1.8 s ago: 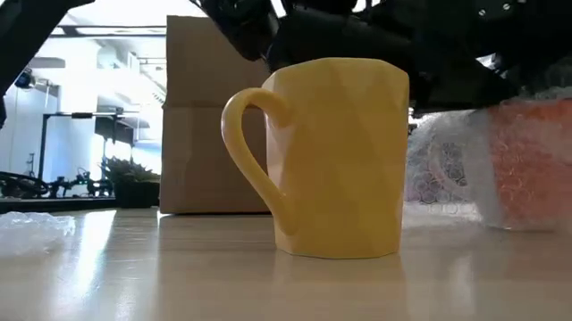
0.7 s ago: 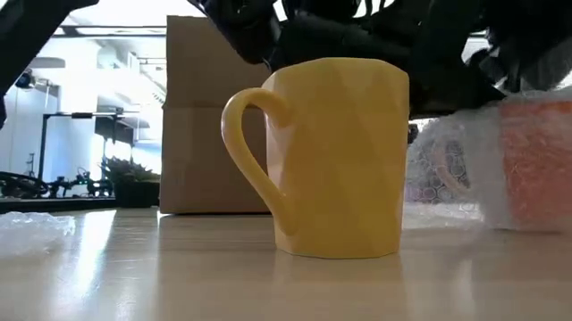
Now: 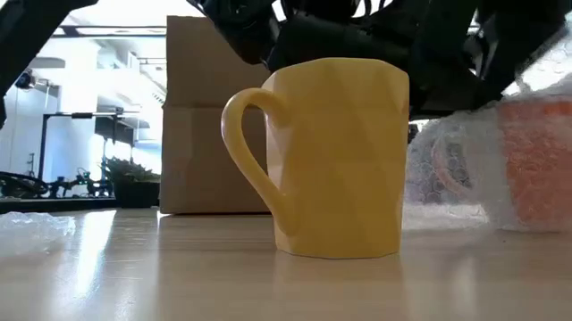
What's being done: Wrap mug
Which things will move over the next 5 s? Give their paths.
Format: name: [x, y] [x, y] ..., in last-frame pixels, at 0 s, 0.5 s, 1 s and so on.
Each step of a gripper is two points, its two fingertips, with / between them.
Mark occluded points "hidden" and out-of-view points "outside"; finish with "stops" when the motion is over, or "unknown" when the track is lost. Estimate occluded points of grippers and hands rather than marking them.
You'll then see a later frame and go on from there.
right gripper: [492, 95]/[481, 86] [523, 100]/[500, 89] [520, 68]/[509, 55] [510, 79]/[500, 69] [499, 90]/[491, 82] [518, 98]/[500, 90] [519, 59]/[506, 52] [523, 81]/[506, 72] [541, 88]/[520, 75] [556, 69]/[538, 53] [544, 87]/[524, 73]

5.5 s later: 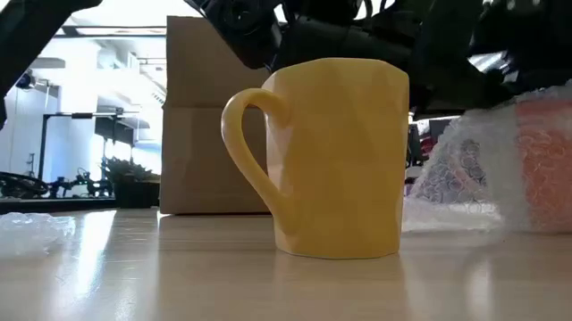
left gripper: [513, 97]/[506, 101] [512, 98]/[505, 101] [512, 98]/[504, 102] [506, 100]/[499, 103] [497, 102]/[490, 106] [488, 105]/[482, 108] [485, 106]/[479, 109] [483, 106]/[477, 110] stops
right gripper: [532, 105]/[509, 93] [528, 107]/[506, 95] [524, 108]/[503, 97] [518, 109]/[498, 98] [510, 109]/[491, 99] [502, 109]/[484, 100] [502, 107]/[484, 99] [503, 105]/[485, 98] [505, 103]/[487, 97] [517, 81]/[503, 75] [565, 85]/[527, 70]

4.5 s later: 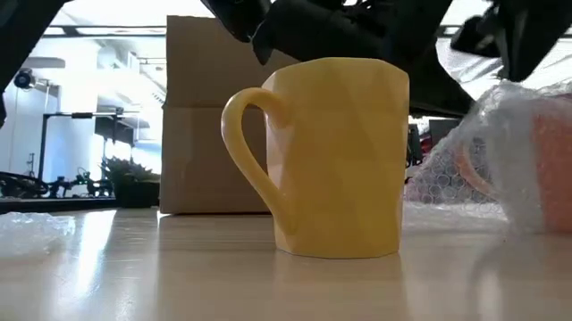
bubble wrap sheet: [506, 156] [506, 156] [509, 158] [513, 161] [517, 164] [519, 168] [521, 172] stops
left gripper: [480, 108]/[474, 111] [480, 108]/[474, 111] [483, 111]/[476, 114] [493, 108]/[486, 113] [501, 110]/[494, 113] [506, 118]/[500, 114] [511, 126]/[506, 115] [438, 106]/[431, 102] [384, 147]/[364, 144] [362, 193]/[340, 187] [347, 203]/[337, 200]
right gripper: [517, 81]/[503, 75] [565, 85]/[527, 70] [536, 103]/[478, 93] [533, 103]/[487, 93] [533, 104]/[496, 94] [536, 107]/[506, 96] [539, 110]/[517, 98] [541, 110]/[523, 99] stops

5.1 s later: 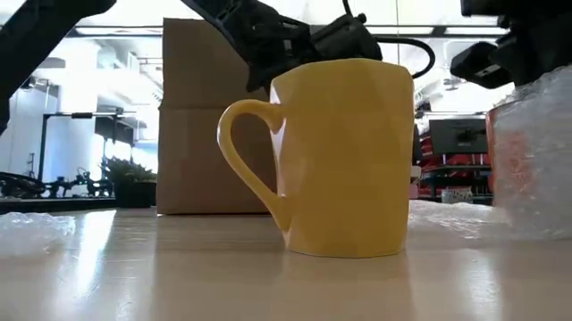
orange mug: [546, 167] [541, 167] [541, 167] [536, 167] [532, 167] [530, 167] [530, 167] [528, 167] [532, 167] stops
bubble wrap sheet: [521, 173] [509, 169] [504, 164] [496, 158] [493, 156] [493, 157] [493, 156] [493, 156] [495, 154] [508, 149] [511, 154]
left gripper: [344, 203]/[338, 202] [371, 178]/[365, 178] [408, 134]/[400, 136] [461, 84]/[455, 89] [497, 78]/[490, 83] [507, 87]/[500, 92] [507, 88]/[501, 93] [502, 87]/[496, 92] [432, 83]/[413, 89] [500, 31]/[493, 41] [520, 73]/[513, 79]
right gripper: [539, 107]/[522, 96] [520, 51]/[510, 45] outside outside outside outside [505, 88]/[490, 78] [518, 94]/[490, 78] [514, 91]/[484, 73] [536, 87]/[518, 71] [532, 67]/[518, 60]

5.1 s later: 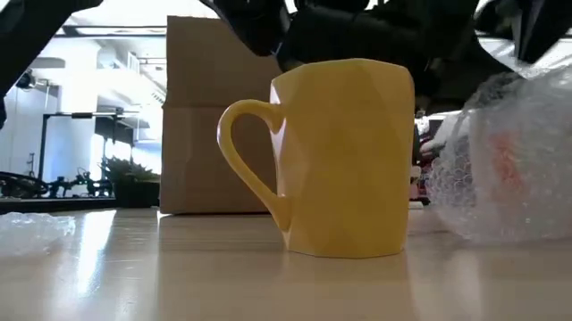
orange mug: [534, 167] [532, 167] [534, 167] [531, 165] [531, 165] [531, 167] [534, 166] [548, 165] [549, 166] [545, 166] [540, 165]
bubble wrap sheet: [511, 155] [509, 155] [509, 152] [504, 155] [504, 155] [504, 156] [508, 156] [525, 155] [524, 157] [519, 157] [514, 157]
left gripper: [524, 81]/[517, 86] [520, 80]/[513, 86] [520, 80]/[513, 86] [507, 78]/[500, 83] [513, 72]/[507, 78] [510, 81]/[503, 87] [516, 83]/[509, 89] [546, 74]/[538, 81] [539, 76]/[532, 83] [528, 78]/[521, 84] [516, 79]/[509, 85]
right gripper: [531, 63]/[518, 58] [559, 59]/[541, 61] [541, 62]/[514, 54] [541, 80]/[517, 62] [544, 82]/[516, 67] [556, 83]/[504, 61] [549, 89]/[508, 72] [561, 87]/[535, 75] [552, 87]/[530, 70] [551, 88]/[527, 73] [553, 89]/[525, 77]

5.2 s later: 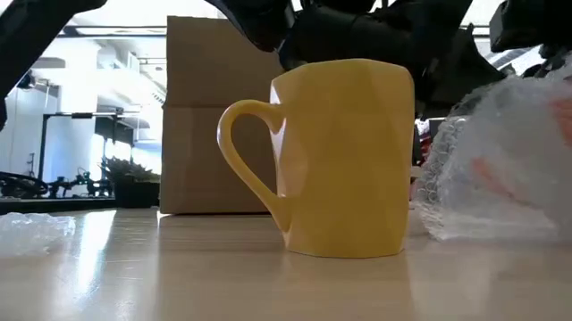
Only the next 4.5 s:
orange mug: [538, 165] [542, 160] [552, 160] [541, 160] [510, 162] [496, 162] [499, 161] [504, 159] stops
bubble wrap sheet: [511, 157] [517, 152] [525, 149] [521, 147] [506, 150] [500, 152] [500, 151] [503, 150] stops
left gripper: [511, 79]/[504, 86] [500, 64]/[492, 73] [514, 65]/[506, 74] [513, 60]/[506, 70] [504, 58]/[496, 69] [470, 60]/[461, 66] [434, 77]/[425, 85] [444, 97]/[434, 109] [477, 82]/[468, 89] [473, 88]/[464, 95]
right gripper: [554, 89]/[524, 78] [554, 78]/[523, 64] [566, 77]/[542, 63] [569, 77]/[548, 62] [560, 75]/[530, 61] [524, 72]/[492, 58] [494, 76]/[462, 64] [498, 82]/[458, 74] [500, 82]/[466, 68] [500, 79]/[463, 69]

